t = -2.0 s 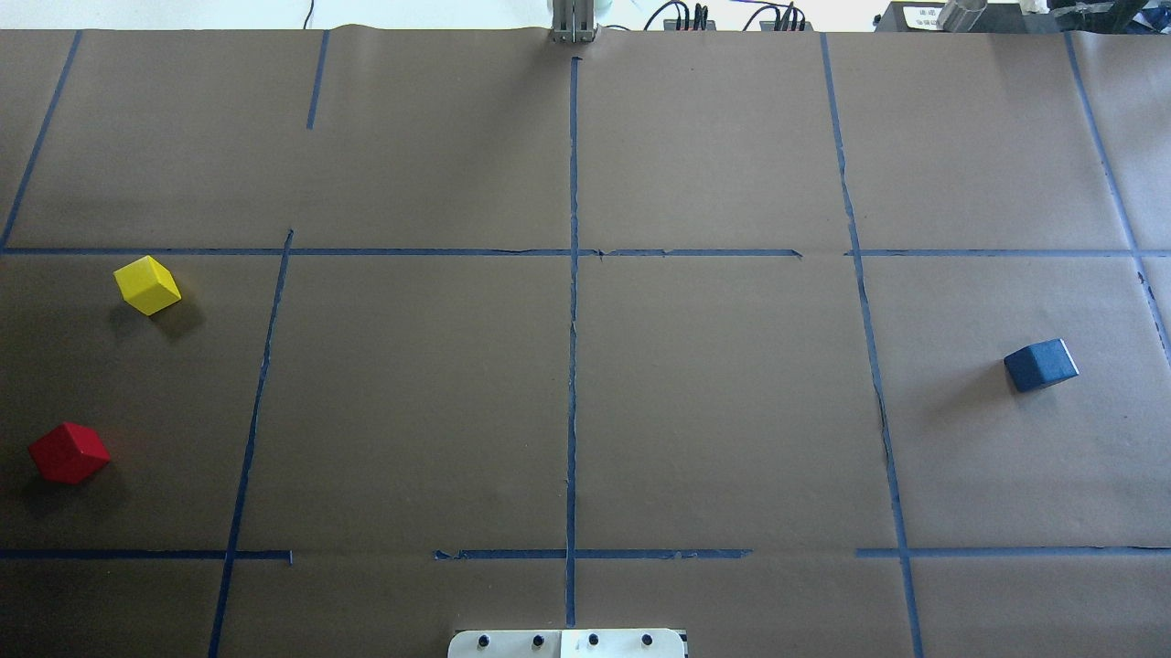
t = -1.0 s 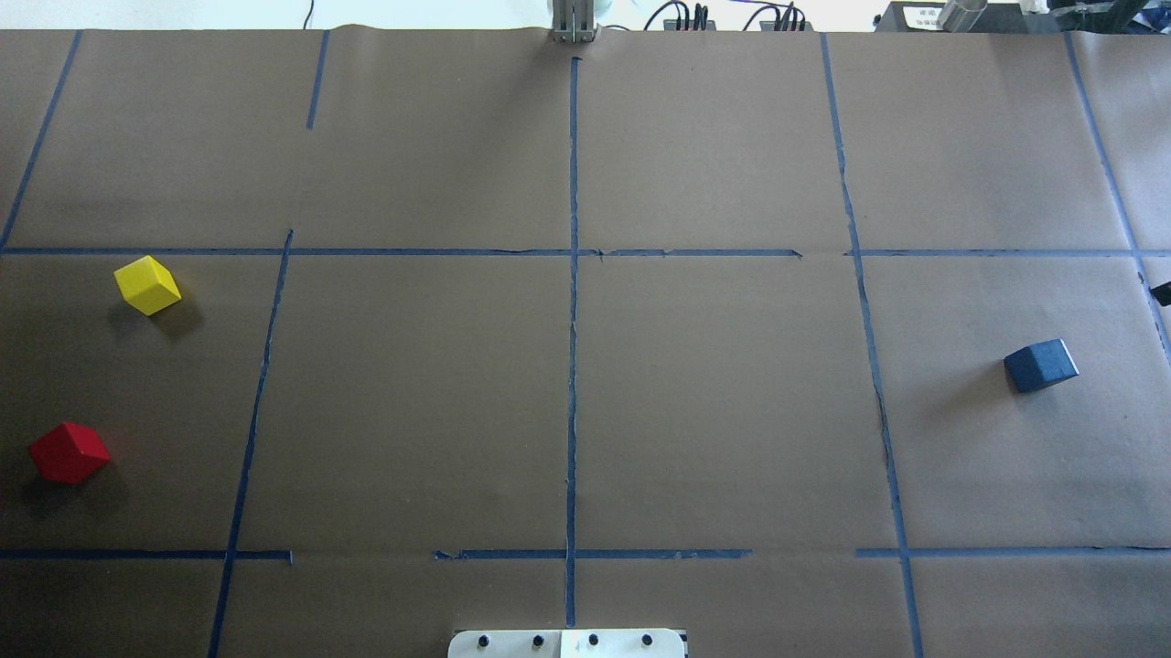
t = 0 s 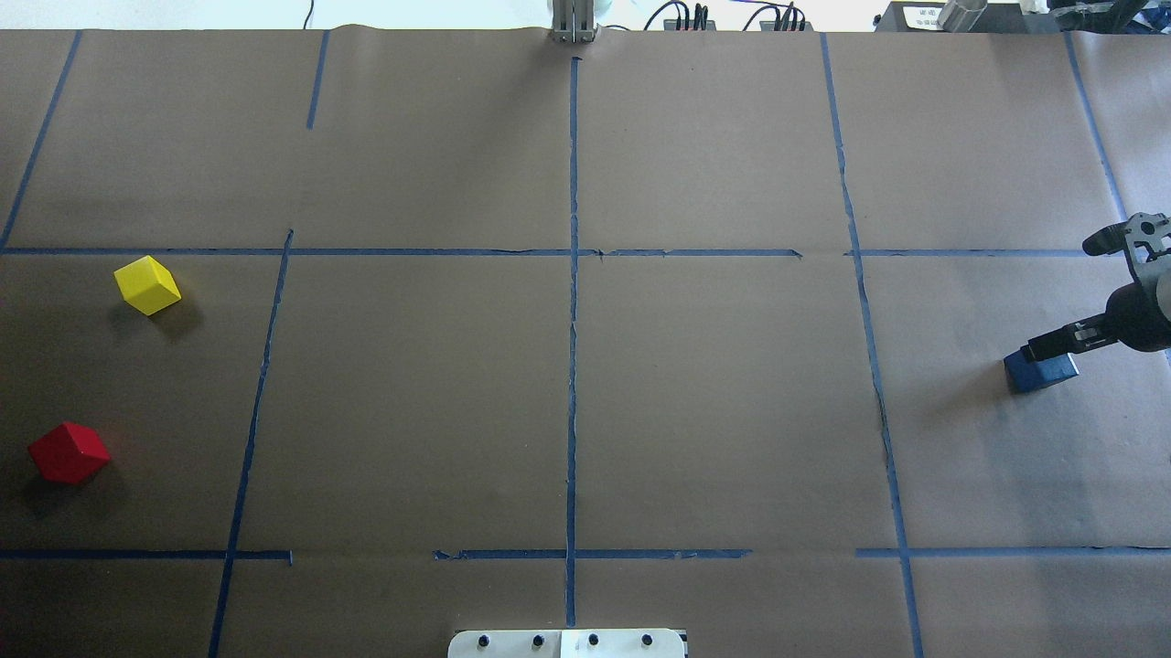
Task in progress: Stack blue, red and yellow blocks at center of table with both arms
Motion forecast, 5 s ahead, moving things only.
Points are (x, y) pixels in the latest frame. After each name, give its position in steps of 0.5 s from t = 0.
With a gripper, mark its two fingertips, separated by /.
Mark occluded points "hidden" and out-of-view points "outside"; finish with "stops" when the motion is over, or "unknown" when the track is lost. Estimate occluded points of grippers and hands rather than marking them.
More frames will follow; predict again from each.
blue block: (1041, 366) (1039, 366) (1030, 355) (903, 317) (698, 323) (574, 354) stops
robot's right gripper: (1020, 357)/(1078, 342) (1012, 381)/(1067, 365) (1002, 371)/(1035, 361) (878, 321)/(913, 318) (660, 326)/(699, 328) (549, 365)/(589, 368) (540, 370)/(593, 373) (529, 335)/(599, 339) (677, 234)/(749, 229) (955, 200)/(1018, 176) outside

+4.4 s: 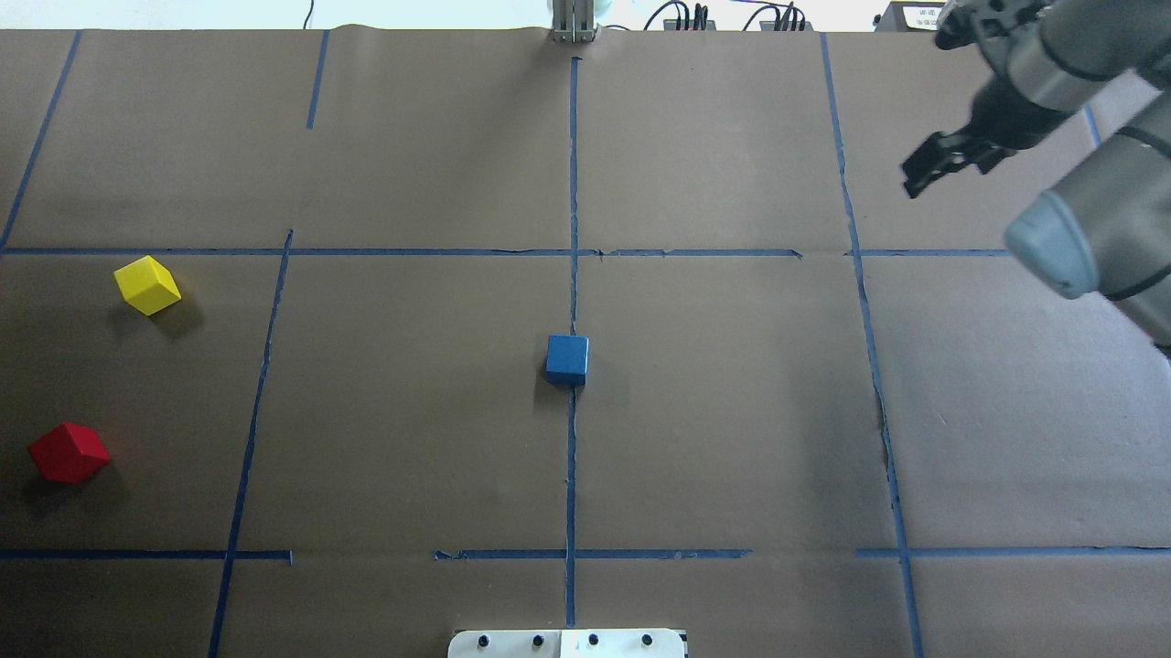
red block: (70, 451) (70, 451) (70, 451) (70, 451) (70, 451) (70, 451) (70, 451) (70, 451) (120, 427) (200, 399) (389, 367)
robot's left gripper: outside outside outside outside (2, 387)/(37, 438) (21, 426)/(52, 478) (51, 425)/(83, 474) (65, 437)/(93, 479) (89, 443)/(112, 467) (183, 394)/(218, 405) (369, 366)/(413, 370)
robot's right gripper: (908, 198)/(973, 176) outside outside outside stops

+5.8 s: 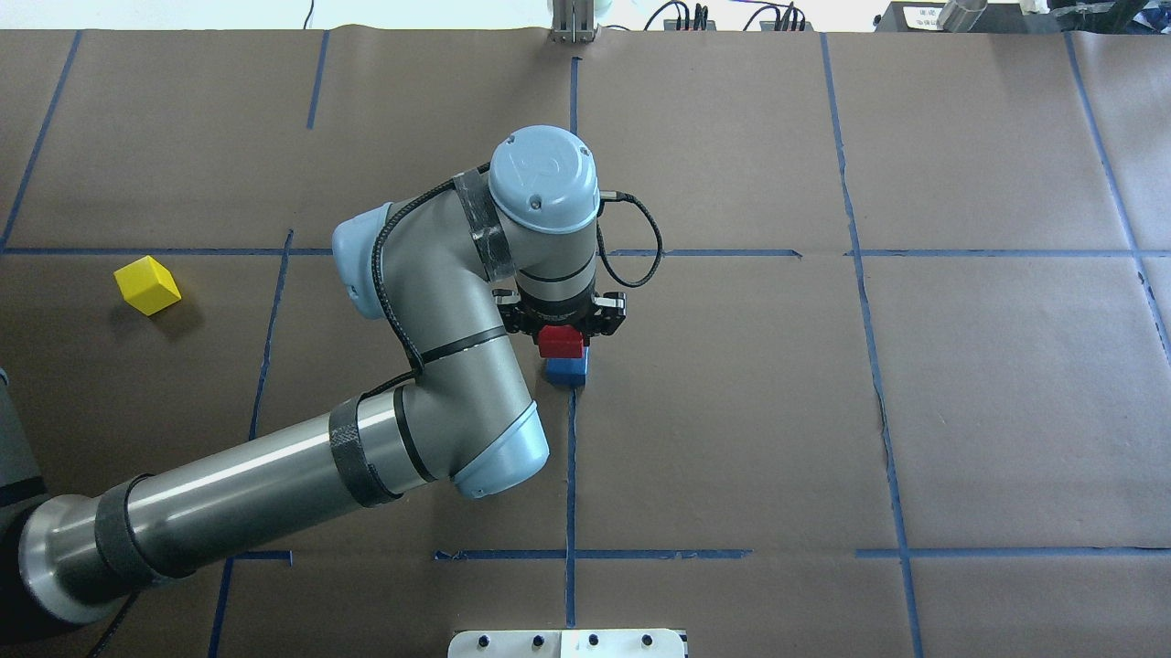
red block: (562, 334) (566, 352) stops
robot's left gripper: (541, 339)/(584, 341) (549, 360)/(591, 363) (551, 363)/(592, 366) (550, 359)/(591, 362) (548, 356)/(589, 359) (546, 353)/(590, 358) (536, 320)/(607, 327) (434, 262)/(505, 274) (214, 221)/(271, 254) (127, 232)/(165, 279) (120, 259)/(151, 306)

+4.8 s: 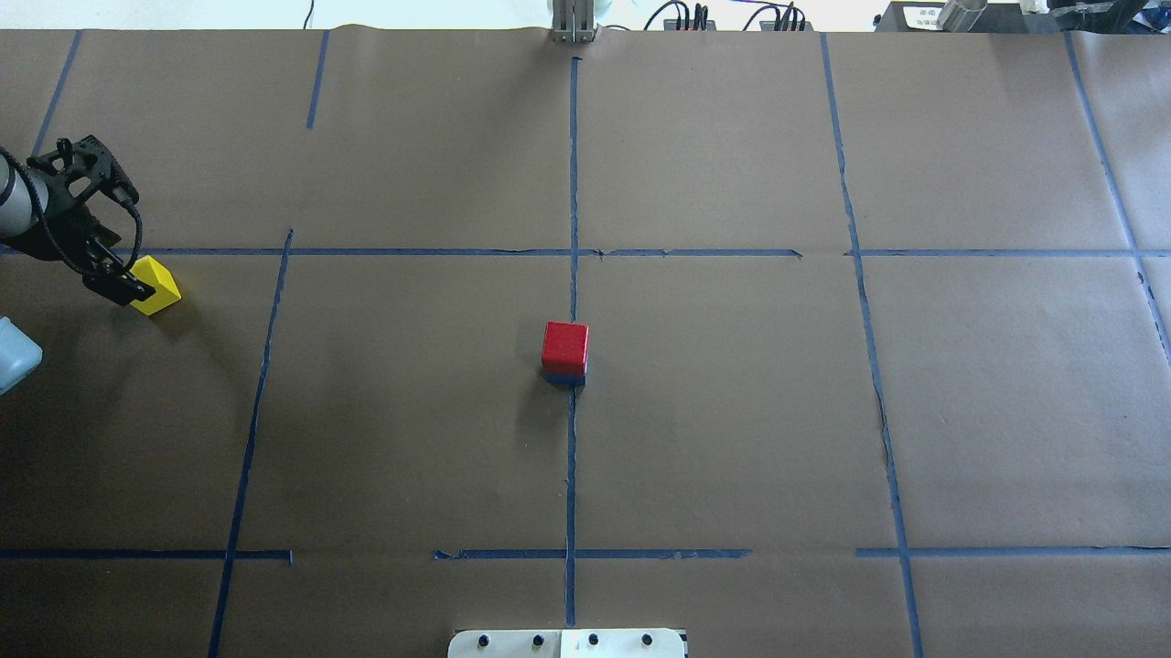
yellow block: (146, 285) (146, 285) (153, 289) (167, 289) (261, 252) (378, 275) (496, 303) (561, 319) (564, 326) stops
robot's left gripper: (120, 246)/(152, 295) (126, 270)/(156, 315) (141, 285)/(169, 325) (165, 285)/(185, 309) (244, 252)/(280, 261) (405, 278)/(448, 276) (502, 318)/(547, 316) (542, 324)/(586, 321) (544, 333)/(589, 331) stops

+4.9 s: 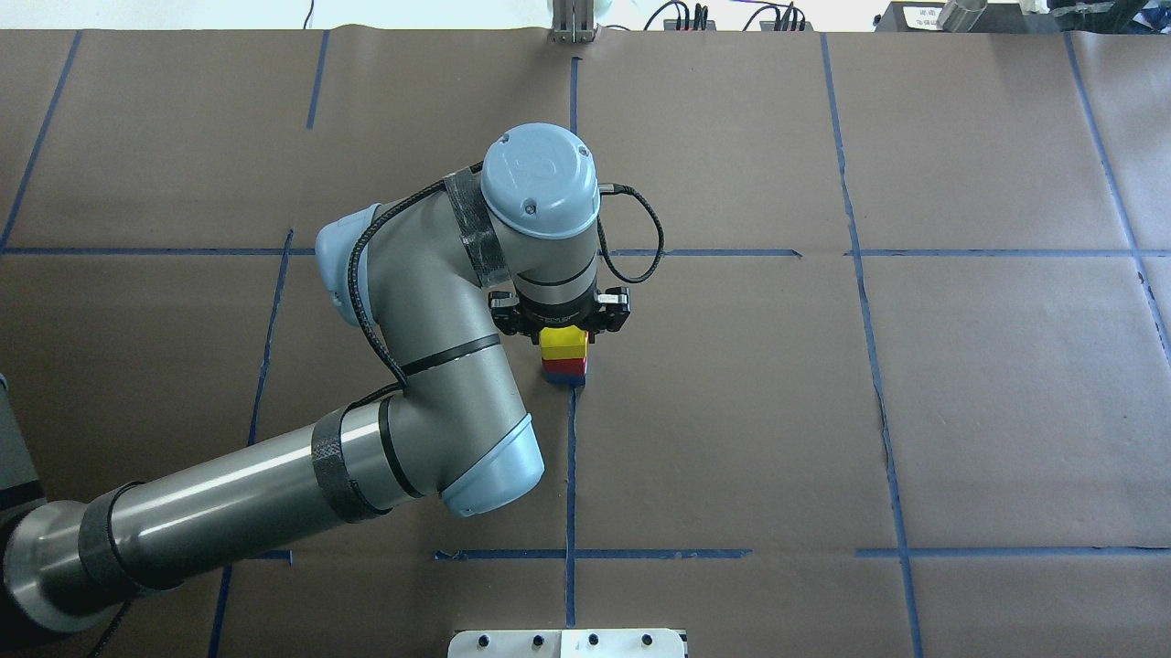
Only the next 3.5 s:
robot's left gripper: (542, 339)/(588, 337) (524, 320)/(603, 317) (377, 257)/(456, 263) (102, 179)/(177, 198) outside outside outside outside

